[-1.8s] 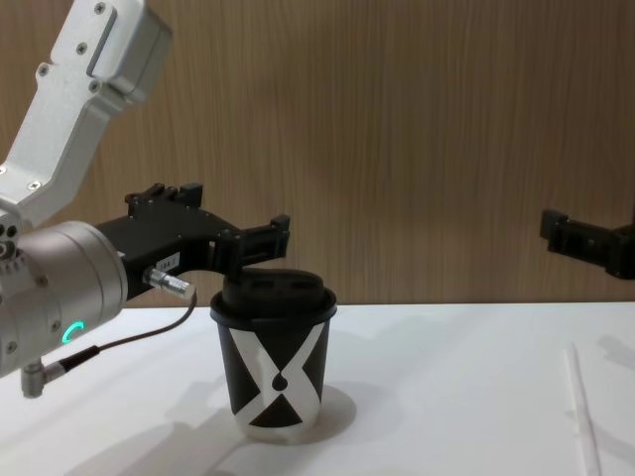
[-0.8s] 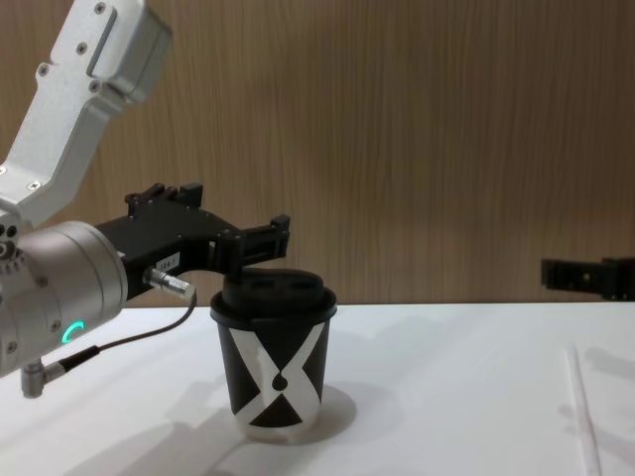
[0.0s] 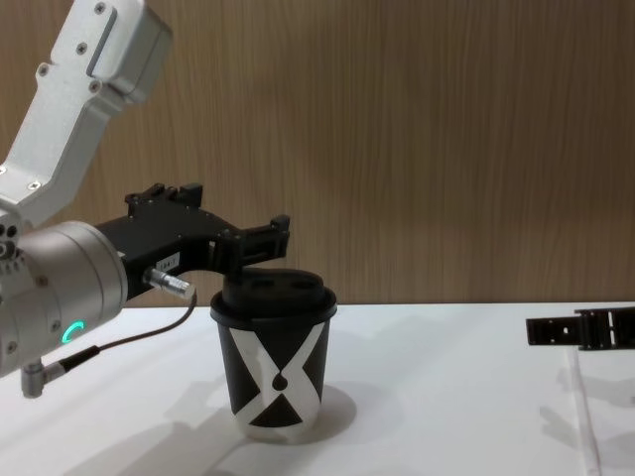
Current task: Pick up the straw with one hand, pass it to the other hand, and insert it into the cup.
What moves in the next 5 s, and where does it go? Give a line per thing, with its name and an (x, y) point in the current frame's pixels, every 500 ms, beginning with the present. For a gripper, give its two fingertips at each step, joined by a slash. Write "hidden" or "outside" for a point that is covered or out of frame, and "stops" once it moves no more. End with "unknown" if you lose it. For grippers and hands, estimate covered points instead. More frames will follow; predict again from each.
white straw: (582, 412) (582, 412) (582, 412) (582, 412) (582, 412) (583, 411) (587, 409) (581, 403) (576, 371) (576, 304) (554, 203)
right gripper: (532, 332)/(633, 327) (542, 356)/(633, 351) (548, 374)/(633, 366) (555, 390)/(633, 382) (561, 408)/(633, 400) (566, 419)/(633, 411) (582, 420)/(633, 415) (594, 418)/(621, 415) (598, 389)/(609, 386) (594, 322)/(604, 319) (569, 222)/(578, 220)

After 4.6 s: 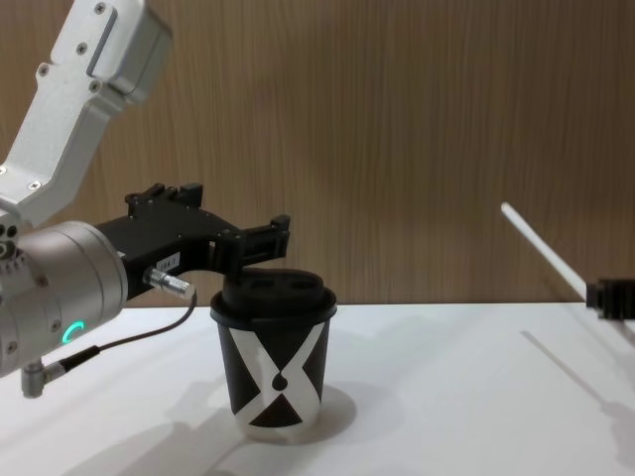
white straw: (573, 278) (547, 177) (504, 93) (446, 59) (417, 62) (413, 64) stops
left gripper: (283, 235)/(195, 197) (283, 235)/(195, 197) (283, 235)/(195, 197) (283, 235)/(195, 197) (283, 235)/(195, 197) (284, 229)/(195, 192) (292, 159)/(203, 146) (299, 91)/(213, 101) (314, 49)/(239, 74) (339, 27)/(267, 66) (364, 4)/(295, 59)
right gripper: (590, 297)/(599, 294) (562, 195)/(570, 193) (518, 111)/(527, 110) (453, 67)/(461, 69) (423, 71)/(431, 73) (421, 75)/(429, 77) stops

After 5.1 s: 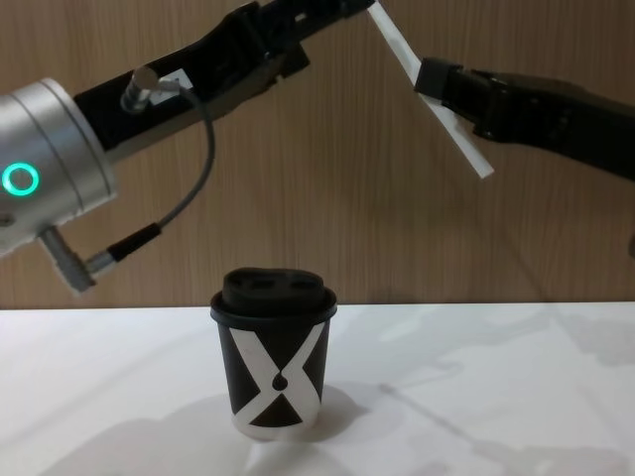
white straw: (412, 64) (412, 64) (412, 64) (412, 64) (412, 64) (412, 64) (411, 62) (400, 59) (348, 66) (295, 95) (258, 115)
left gripper: (369, 0)/(301, 58) (386, 0)/(325, 45) (402, 0)/(350, 33) (413, 0)/(367, 25) (402, 0)/(374, 9) (375, 0)/(369, 0) (373, 0)/(367, 0) (365, 0)/(359, 0) (335, 0)/(329, 3) (291, 28)/(285, 32) (260, 55)/(253, 57)
right gripper: (420, 76)/(428, 78) (420, 76)/(428, 78) (420, 76)/(428, 78) (420, 76)/(428, 78) (420, 76)/(428, 78) (420, 76)/(428, 78) (416, 75)/(429, 77) (394, 73)/(439, 75) (379, 73)/(453, 75) stops

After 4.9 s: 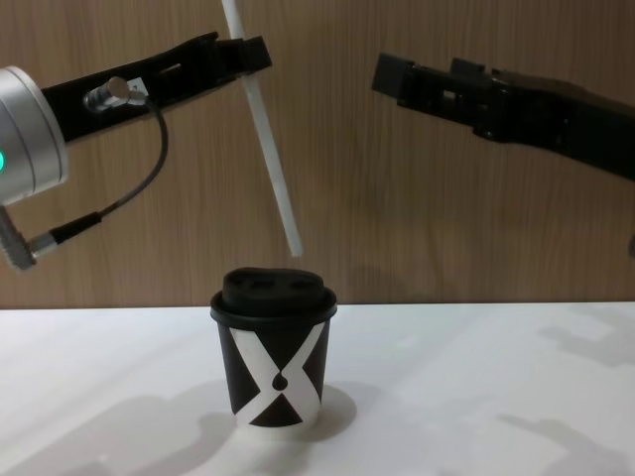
white straw: (259, 113) (252, 124) (261, 137) (268, 143) (283, 177) (300, 218) (311, 244) (316, 251) stops
left gripper: (262, 53)/(255, 55) (254, 66)/(247, 68) (264, 87)/(257, 89) (272, 97)/(265, 99) (286, 112)/(279, 113) (302, 127)/(294, 129) (317, 135)/(293, 138) (332, 129)/(269, 140) (332, 122)/(258, 133) (329, 114)/(251, 125) (325, 107)/(244, 117)

